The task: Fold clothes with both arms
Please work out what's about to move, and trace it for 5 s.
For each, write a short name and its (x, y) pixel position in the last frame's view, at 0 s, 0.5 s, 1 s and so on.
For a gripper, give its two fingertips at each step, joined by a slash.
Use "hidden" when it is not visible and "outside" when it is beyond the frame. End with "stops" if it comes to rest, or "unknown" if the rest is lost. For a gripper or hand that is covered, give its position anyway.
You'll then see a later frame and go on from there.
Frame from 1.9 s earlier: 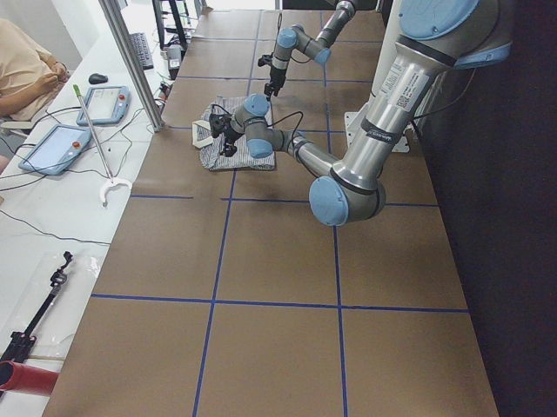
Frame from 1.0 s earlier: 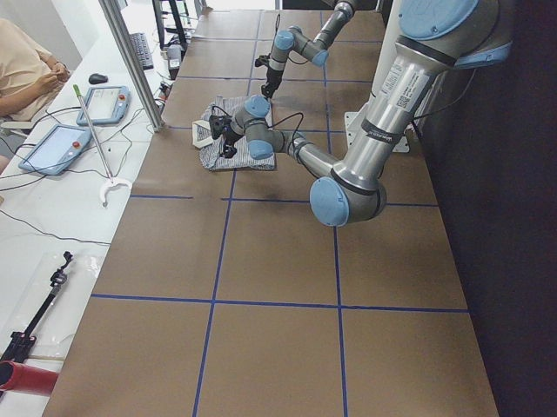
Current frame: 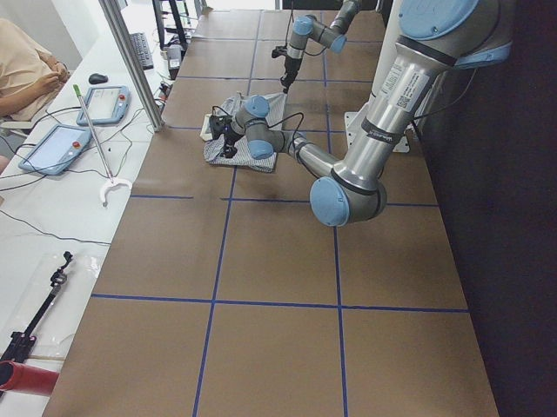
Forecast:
striped shirt with cream collar: (244, 132) (264, 127) (284, 123) (296, 119) (296, 118) (296, 117) (296, 117) (296, 117) (293, 121) (289, 125) (282, 130)
robot's left gripper: (222, 156)/(219, 137) (230, 148)/(227, 128) (255, 141)/(251, 121) (282, 143)/(277, 129) (294, 158)/(288, 142) (295, 164)/(290, 150) (291, 161)/(288, 153) (290, 156)/(290, 156) (289, 157)/(289, 157) (274, 162)/(274, 162) (230, 158)/(230, 158)
robot's right gripper: (288, 94)/(289, 94) (336, 88)/(336, 88) (339, 89)/(342, 83) (304, 75)/(312, 69) (286, 73)/(294, 67) (282, 74)/(291, 69) stops

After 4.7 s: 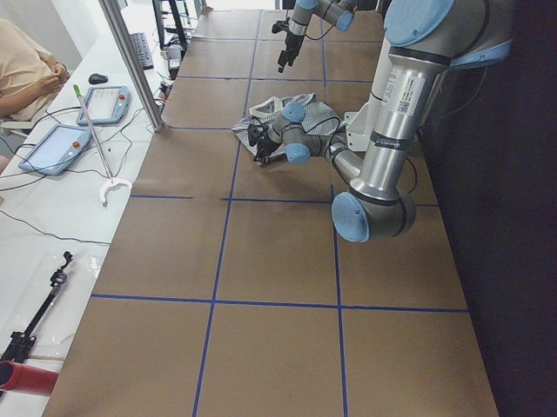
striped shirt with cream collar: (287, 127) (277, 133) (267, 138) (263, 140) stops
robot's left gripper: (255, 161)/(255, 161) (210, 155)/(210, 155) (199, 156)/(199, 153) (211, 155)/(211, 147) (217, 153)/(217, 145) (218, 155)/(218, 146) (219, 154)/(219, 145) (219, 152)/(219, 143) (219, 150)/(219, 141) (220, 149)/(220, 140) (223, 147)/(223, 138)
robot's right gripper: (281, 75)/(290, 69) (280, 74)/(289, 69) (280, 74)/(289, 69) (274, 87)/(283, 81) (286, 112)/(291, 103) (298, 123)/(300, 112) (305, 127)/(307, 115) (307, 128)/(308, 116) (307, 117)/(306, 104) (304, 109)/(302, 97) (294, 121)/(294, 109)

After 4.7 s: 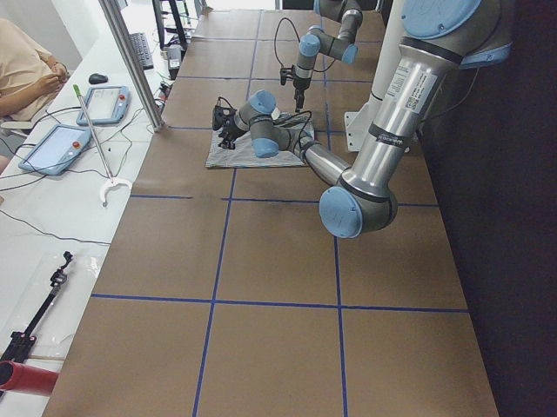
robot's right gripper: (299, 114)/(297, 102) (293, 125)/(292, 112) (291, 128)/(290, 114) (287, 126)/(286, 112) (282, 116)/(281, 103) (280, 110)/(278, 97) (288, 116)/(292, 105) (298, 120)/(304, 115) (303, 123)/(310, 118) stops

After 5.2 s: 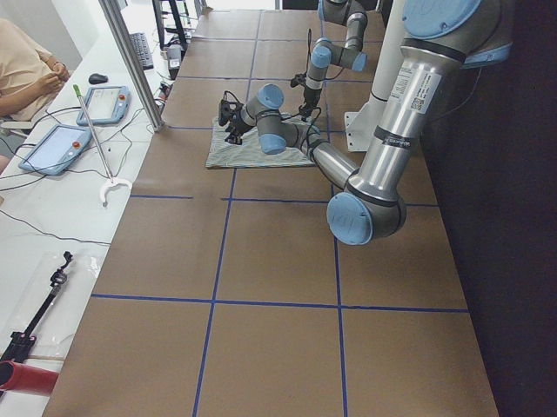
robot's left gripper: (227, 142)/(227, 133) (228, 141)/(228, 133) (228, 142)/(228, 133) (242, 142)/(241, 132) (279, 152)/(276, 142) (303, 163)/(299, 153) (314, 165)/(310, 156) (318, 166)/(315, 158) (318, 166)/(315, 160) (317, 159)/(317, 159) (321, 137)/(321, 137)
robot's right gripper: (305, 123)/(309, 119) (306, 122)/(308, 120) (306, 120)/(307, 120) (307, 115)/(307, 115) (307, 114)/(307, 114) (307, 114)/(307, 114) (307, 114)/(307, 114) (307, 114)/(307, 114) (307, 114)/(307, 114) (307, 112)/(307, 112) (317, 100)/(318, 100)

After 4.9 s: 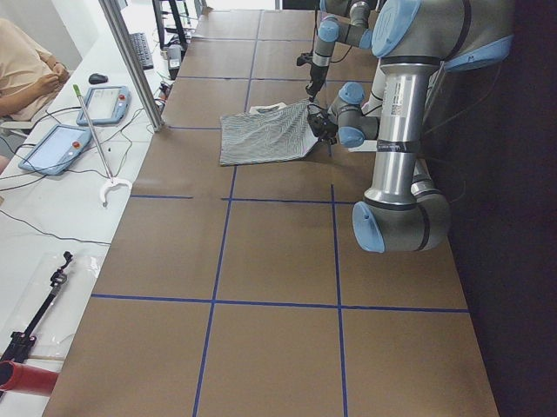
robot's left gripper: (320, 141)/(320, 141) (324, 129)/(324, 129) (318, 126)/(318, 125) (289, 123)/(288, 123) (262, 134)/(262, 133) (235, 155)/(234, 151) (225, 151)/(224, 141) (239, 134)/(239, 133) (257, 136)/(257, 136) (258, 138)/(258, 138) (240, 140)/(240, 140)
robot's right gripper: (313, 103)/(313, 103) (327, 94)/(327, 94) (313, 88)/(313, 88) (280, 90)/(280, 90) (259, 98)/(259, 98) (238, 109)/(240, 108) (223, 106)/(234, 101) (230, 100)/(243, 95) (237, 96)/(250, 91) stops

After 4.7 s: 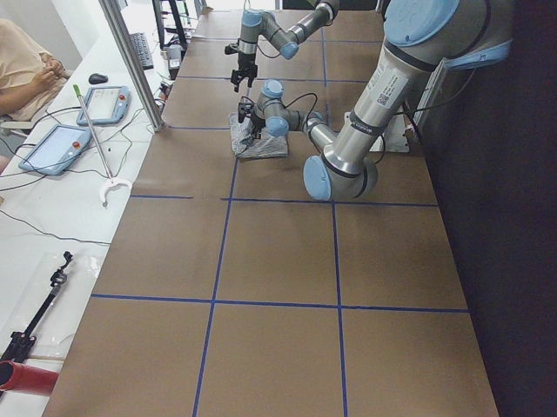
robot's left gripper: (252, 139)/(252, 139) (226, 142)/(226, 142) (213, 135)/(213, 135) (214, 137)/(214, 136) (215, 137)/(215, 137) (216, 140)/(216, 140) (218, 145)/(218, 144) (211, 162)/(211, 162) (194, 195)/(194, 195) (176, 226)/(176, 226) (193, 247)/(197, 239)
robot's right gripper: (238, 95)/(250, 91) (240, 97)/(252, 92) (247, 106)/(258, 101) (255, 118)/(261, 115) (249, 127)/(249, 127) (230, 126)/(230, 126) (213, 111)/(213, 111) (216, 81)/(216, 81) (226, 43)/(226, 43) (236, 20)/(237, 18) (253, 10)/(254, 4)

